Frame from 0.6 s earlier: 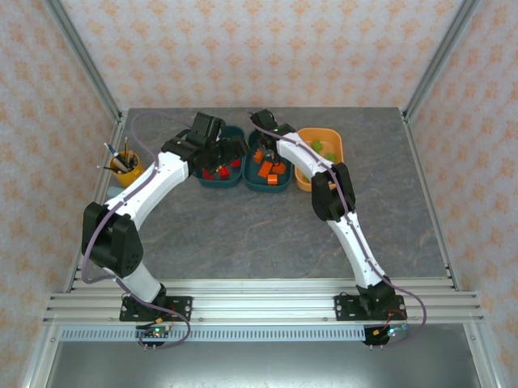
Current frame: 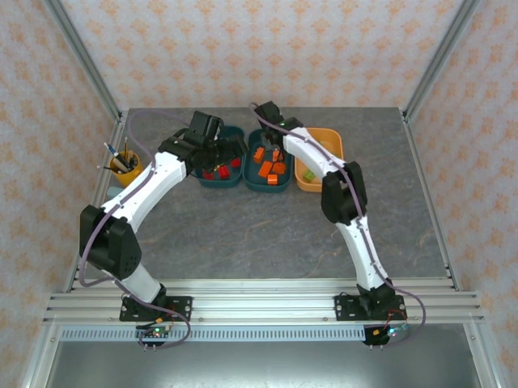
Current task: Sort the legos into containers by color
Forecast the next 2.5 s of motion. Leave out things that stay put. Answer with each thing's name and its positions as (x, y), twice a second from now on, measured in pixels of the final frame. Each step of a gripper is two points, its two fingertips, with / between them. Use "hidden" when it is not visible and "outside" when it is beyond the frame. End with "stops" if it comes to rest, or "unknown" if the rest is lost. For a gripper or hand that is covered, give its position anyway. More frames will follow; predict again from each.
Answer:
robot's left gripper: (221, 162)/(242, 149) (197, 178)/(221, 166) (167, 195)/(196, 183) (136, 206)/(168, 201) (145, 193)/(173, 188) (150, 185)/(178, 180)
robot's right gripper: (272, 142)/(283, 139) (307, 147)/(325, 147) (338, 182)/(371, 188) (359, 192)/(389, 202) (358, 184)/(385, 193) (354, 178)/(381, 186)

